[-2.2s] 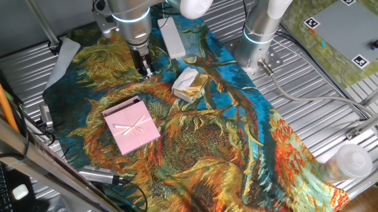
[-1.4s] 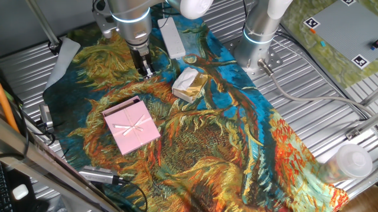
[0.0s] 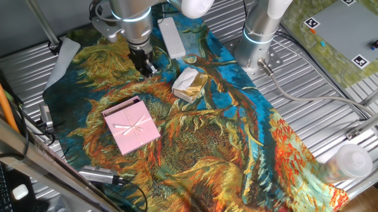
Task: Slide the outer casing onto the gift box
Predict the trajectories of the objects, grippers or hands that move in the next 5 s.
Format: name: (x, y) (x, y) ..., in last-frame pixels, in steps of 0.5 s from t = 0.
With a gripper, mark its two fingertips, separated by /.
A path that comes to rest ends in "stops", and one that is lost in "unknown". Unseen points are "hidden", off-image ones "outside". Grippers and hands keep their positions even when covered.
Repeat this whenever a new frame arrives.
gripper: (146, 78)/(146, 78) (146, 79)/(146, 79) (147, 79)/(147, 79) (146, 80)/(146, 80) (142, 103)/(142, 103) (142, 128)/(142, 128) (146, 141)/(146, 141) (149, 147)/(149, 147) (150, 151)/(150, 151) (149, 150)/(149, 150) (144, 143)/(144, 143)

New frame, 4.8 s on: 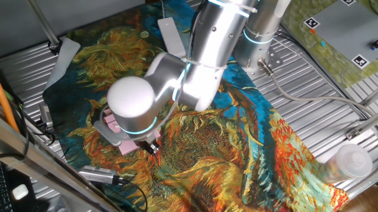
pink outer casing with ribbon: (132, 128) (132, 128) (132, 128) (132, 128) (131, 125) (129, 122) stops
gripper: (145, 146)/(145, 146) (144, 144)/(144, 144) (146, 146)/(146, 146) (146, 147)/(146, 147) (143, 143)/(143, 143) (139, 137)/(139, 137) (138, 135)/(138, 135) (136, 132)/(136, 132) (132, 121)/(132, 121) (130, 107)/(130, 107) (130, 106)/(130, 106)

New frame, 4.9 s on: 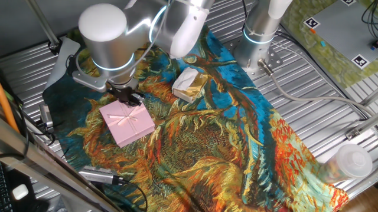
gripper: (130, 106)/(130, 106) (131, 106)/(131, 106) (130, 106)/(130, 106) (130, 106)/(130, 106) (123, 107)/(123, 107) (117, 104)/(117, 104) stops

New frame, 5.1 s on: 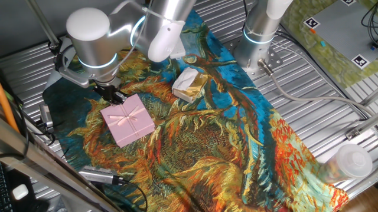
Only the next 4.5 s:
gripper: (115, 105)/(115, 105) (116, 99)/(116, 99) (120, 96)/(120, 96) (120, 96)/(120, 96) (120, 97)/(120, 97) (120, 96)/(120, 96) (120, 96)/(120, 96) (107, 92)/(107, 92) (98, 87)/(98, 87) (96, 87)/(96, 87)

